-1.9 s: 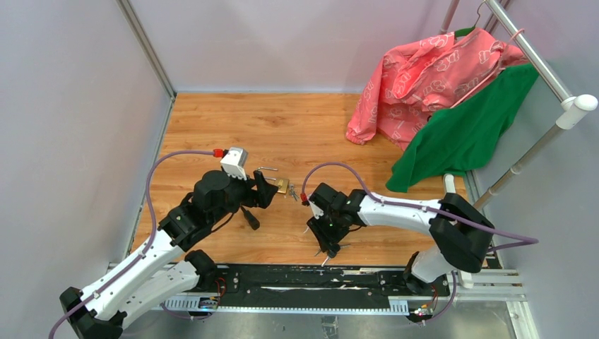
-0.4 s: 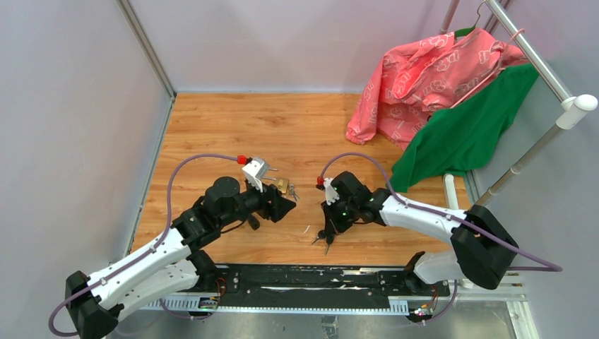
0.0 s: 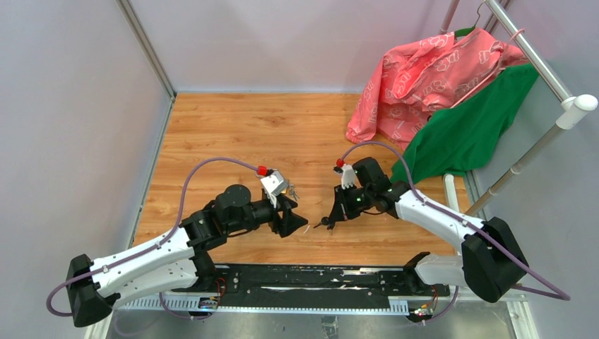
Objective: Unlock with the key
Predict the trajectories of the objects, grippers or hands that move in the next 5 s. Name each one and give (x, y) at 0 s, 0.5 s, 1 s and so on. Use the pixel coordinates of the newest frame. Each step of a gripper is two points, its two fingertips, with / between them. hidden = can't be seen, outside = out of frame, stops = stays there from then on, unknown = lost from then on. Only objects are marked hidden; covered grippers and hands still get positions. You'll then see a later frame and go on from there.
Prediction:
bunch of black-headed keys: (327, 223) (327, 227) (328, 231) (328, 235) (328, 239) (328, 241) (328, 240) (328, 237) (328, 235) (323, 231) (323, 225)
robot's left gripper: (297, 205)/(308, 219) (300, 196)/(314, 216) (307, 204)/(314, 229) (317, 220)/(318, 245) (322, 236)/(320, 253) (324, 241)/(323, 249) (316, 233)/(316, 246) (314, 231)/(314, 244) (312, 231)/(312, 231) (311, 228)/(311, 228) (312, 226)/(312, 226)
robot's right gripper: (329, 219)/(329, 219) (329, 221)/(329, 221) (333, 227)/(333, 227) (331, 233)/(331, 233) (329, 234)/(329, 234) (329, 236)/(329, 236) (328, 235)/(328, 235) (328, 227)/(328, 227) (327, 227)/(327, 227) (325, 226)/(335, 223) (333, 208)/(345, 199)

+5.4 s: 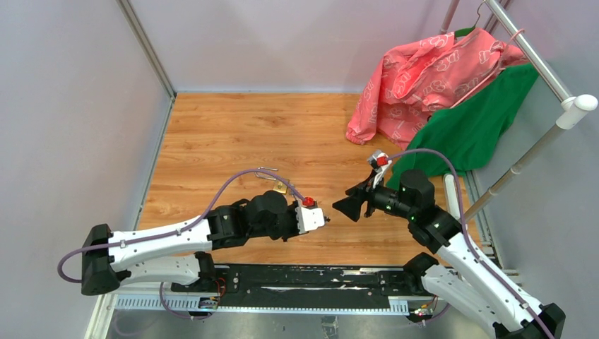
bunch of black-headed keys: (325, 220) (324, 219) (325, 220) (319, 215) (319, 215) (318, 216) (316, 217) (316, 218) (316, 220) (317, 216) (323, 203)
robot's left gripper: (312, 222)/(312, 222) (314, 221)/(314, 221) (314, 220)/(314, 220) (309, 216)/(309, 216) (307, 216)/(307, 216) (307, 217)/(307, 217) (305, 218)/(305, 218) (305, 218)/(305, 218) (305, 219)/(305, 219) (304, 215)/(304, 220) (287, 191)/(303, 215)
robot's right gripper: (334, 203)/(345, 192) (329, 202)/(337, 187) (325, 213)/(328, 196) (321, 216)/(323, 199) (318, 215)/(318, 200) (314, 215)/(314, 207) (313, 216)/(313, 208) (313, 214)/(313, 209) (312, 215)/(312, 211) (312, 213)/(312, 213) (318, 196)/(318, 195)

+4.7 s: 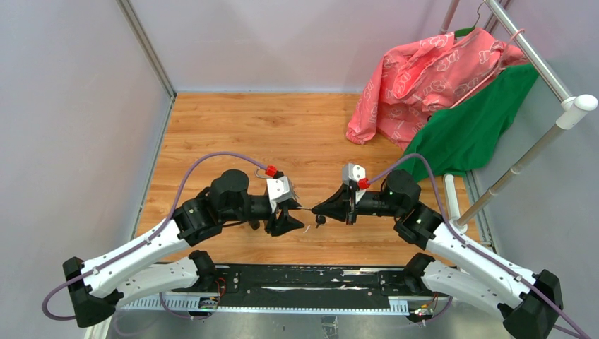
bunch of black-headed keys: (317, 214) (325, 198) (330, 190) (331, 190) (330, 192) (328, 195) (327, 197) (324, 198) (322, 200) (319, 202) (318, 203)
black lock: (250, 218) (250, 218) (250, 218) (250, 218) (250, 218) (250, 218) (250, 218) (250, 217) (251, 217) (252, 215) (258, 208)
robot's left gripper: (301, 208)/(305, 224) (274, 188)/(296, 206) (249, 189)/(277, 193) (233, 200)/(261, 196) (230, 216)/(254, 207) (234, 222)/(253, 212) (240, 221)/(252, 212) (246, 217)/(251, 214) (247, 218)/(251, 214) (248, 212)/(252, 208) (254, 207)/(258, 203)
robot's right gripper: (314, 210)/(314, 209) (322, 188)/(322, 188) (329, 180)/(329, 180) (329, 182)/(329, 182) (328, 184)/(328, 183) (325, 188)/(325, 188) (324, 189)/(324, 189) (323, 192)/(323, 192) (321, 195)/(321, 195) (315, 196)/(315, 196) (313, 198)/(313, 198)

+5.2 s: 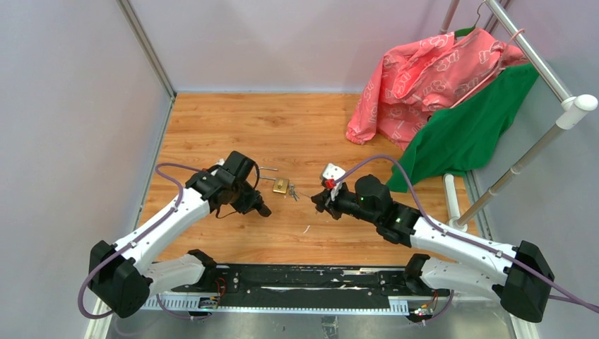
bunch of black-headed keys: (317, 203) (315, 205) (304, 209) (292, 213) (286, 216) (283, 216) (280, 216) (275, 217) (273, 217) (271, 217) hidden
robot's right gripper: (312, 198)/(312, 198) (311, 200)/(311, 200) (301, 204)/(301, 204) (288, 213)/(288, 212) (281, 212)/(281, 211) (282, 210)/(282, 210) (280, 210)/(280, 210) (277, 209)/(277, 209) stops

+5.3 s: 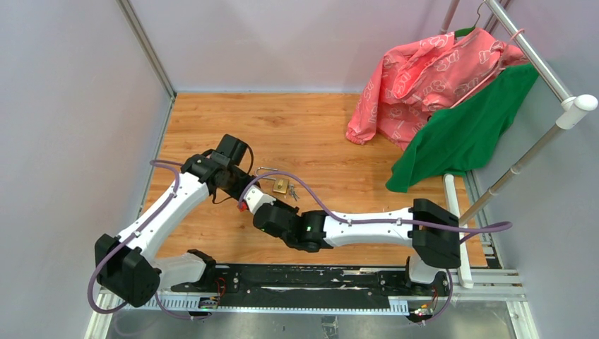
robot's right gripper: (277, 204)/(277, 204) (280, 205)/(280, 204) (281, 207)/(281, 207) (289, 204)/(289, 203) (289, 208)/(290, 208) (279, 211)/(279, 211) (277, 211)/(277, 211) (276, 209)/(276, 208) stops

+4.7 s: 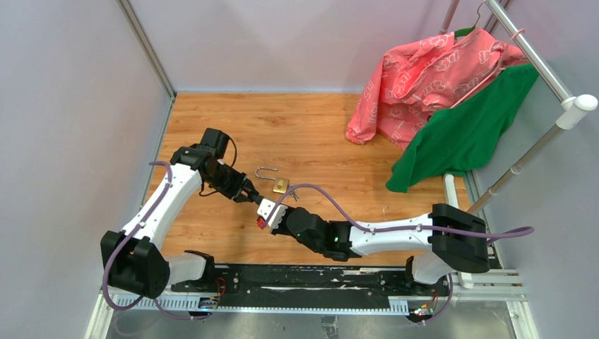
black lock: (256, 197) (256, 198) (255, 197) (254, 195) (253, 194) (255, 192) (257, 190) (260, 191) (257, 213) (264, 219) (270, 218)
robot's left gripper: (253, 199)/(257, 193) (253, 199)/(257, 193) (253, 199)/(257, 193) (253, 198)/(256, 192) (251, 196)/(254, 191) (252, 192)/(255, 186) (254, 189)/(257, 184) (255, 189)/(258, 184) (250, 216)/(254, 212) (259, 220)/(262, 216) (266, 218)/(270, 214)
robot's right gripper: (273, 209)/(273, 208) (273, 209)/(273, 209) (274, 208)/(274, 208) (273, 207)/(273, 207) (270, 204)/(271, 204) (271, 201)/(271, 200) (270, 195)/(270, 195) (275, 198)/(275, 197) (306, 206)/(306, 206) (313, 205)/(313, 205) (319, 200)/(319, 200)

